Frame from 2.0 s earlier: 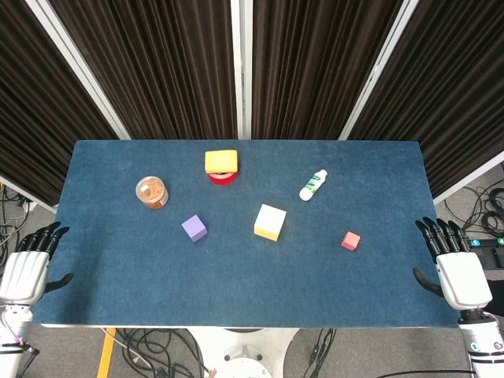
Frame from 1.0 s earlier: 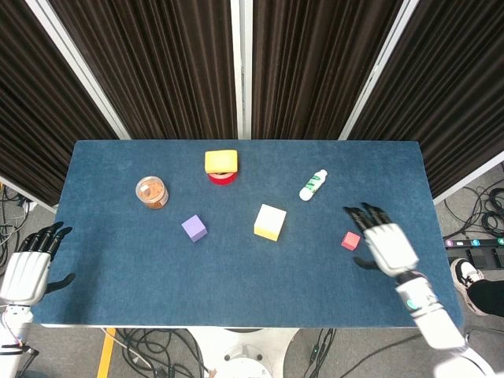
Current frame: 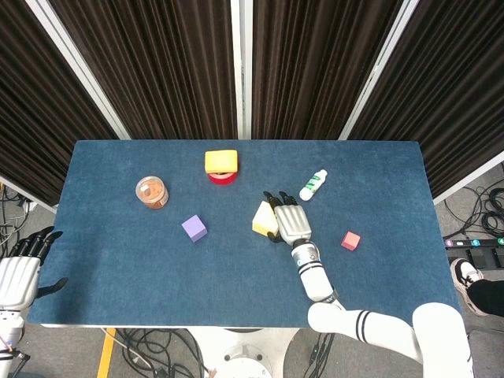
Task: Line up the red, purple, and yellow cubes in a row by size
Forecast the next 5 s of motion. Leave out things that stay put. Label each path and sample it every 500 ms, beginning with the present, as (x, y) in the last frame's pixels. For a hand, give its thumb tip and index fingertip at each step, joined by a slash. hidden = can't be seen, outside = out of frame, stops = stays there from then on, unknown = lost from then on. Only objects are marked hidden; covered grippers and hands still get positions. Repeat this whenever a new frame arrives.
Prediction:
yellow cube: (269, 220) (255, 222) (241, 239) (245, 228) (243, 224) stops
left hand: (66, 279)/(62, 232) (65, 279)/(61, 232) (65, 280)/(61, 233) (64, 281)/(59, 234) (63, 282)/(58, 235) (81, 271)/(79, 225) (122, 251)/(127, 206) (151, 239)/(156, 201) (179, 247)/(183, 214) (191, 245)/(197, 218) (196, 241)/(201, 217)
right hand: (269, 234)/(265, 192) (257, 235)/(249, 196) (247, 250)/(228, 214) (250, 240)/(232, 206) (250, 235)/(231, 202) (274, 229)/(257, 194) (329, 213)/(318, 171) (371, 219)/(367, 175) (386, 223)/(385, 177) (394, 223)/(395, 177) (399, 224)/(400, 178)

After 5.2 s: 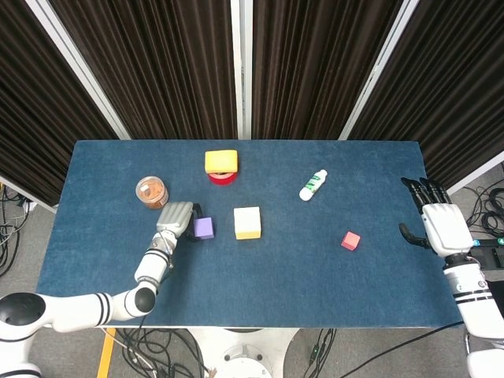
purple cube: (204, 228) (216, 228) (224, 228) (227, 227) stops
red cube: (350, 241) (350, 241) (350, 241) (350, 241) (350, 241) (350, 241) (350, 241) (350, 241) (350, 241) (350, 241) (327, 245)
left hand: (198, 240)/(201, 217) (211, 238)/(213, 215) (219, 237)/(221, 214) (222, 236)/(226, 214) (226, 237)/(229, 213) (226, 237)/(234, 204) (212, 233)/(221, 186) (171, 231)/(171, 180) (140, 229)/(132, 177) (134, 228)/(125, 176) (125, 228)/(113, 177)
right hand: (400, 224)/(402, 179) (406, 224)/(408, 179) (409, 224)/(412, 177) (412, 224)/(416, 178) (415, 224)/(419, 178) (416, 225)/(421, 178) (413, 233)/(414, 188) (390, 243)/(380, 209) (368, 249)/(349, 223) (359, 249)/(340, 226) (334, 253)/(318, 235)

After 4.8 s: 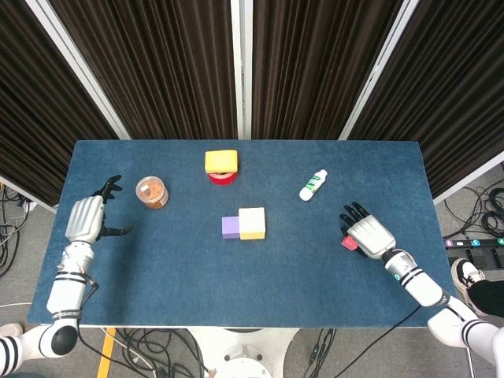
red cube: (350, 241) (291, 252) (224, 263) (203, 260) (206, 260) (206, 260) (206, 260) (206, 259) (206, 258) (200, 246) (202, 231)
left hand: (131, 228)/(121, 176) (116, 229)/(102, 178) (102, 232)/(85, 182) (102, 234)/(87, 184) (121, 241)/(116, 193) (169, 256)/(175, 219) (199, 269)/(208, 240) (207, 270)/(212, 247) (206, 267)/(211, 248) (200, 255)/(204, 236) (202, 239)/(206, 221)
right hand: (357, 249)/(343, 231) (299, 258)/(281, 243) (231, 266)/(209, 256) (211, 265)/(187, 252) (248, 228)/(222, 206) (350, 223)/(333, 184) (394, 224)/(381, 179) (398, 227)/(388, 180) (401, 226)/(392, 180) (402, 226)/(393, 179) (405, 226)/(396, 178)

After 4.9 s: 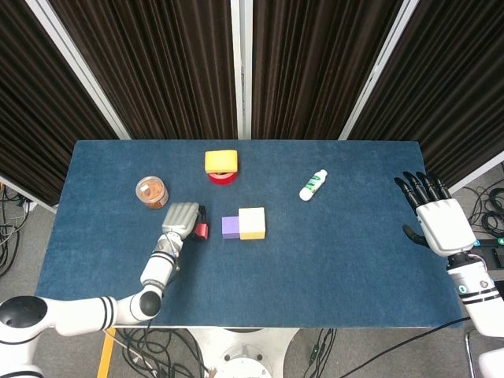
red cube: (201, 232) (206, 229) (209, 228) (210, 229) (210, 230) (210, 230) (210, 230) (213, 230) (217, 230) stops
left hand: (201, 239)/(205, 221) (206, 237)/(210, 220) (209, 236)/(213, 219) (210, 236)/(214, 220) (211, 237)/(216, 220) (202, 235)/(211, 202) (195, 232)/(204, 197) (205, 232)/(213, 195) (209, 233)/(217, 195) (207, 233)/(217, 193) (202, 232)/(213, 189)
right hand: (404, 226)/(395, 178) (407, 225)/(400, 178) (410, 224)/(403, 176) (413, 224)/(406, 176) (414, 224)/(408, 176) (413, 224)/(408, 176) (413, 224)/(408, 176) (417, 224)/(412, 176) (418, 224)/(414, 175) (420, 225)/(417, 175) (421, 225)/(419, 176)

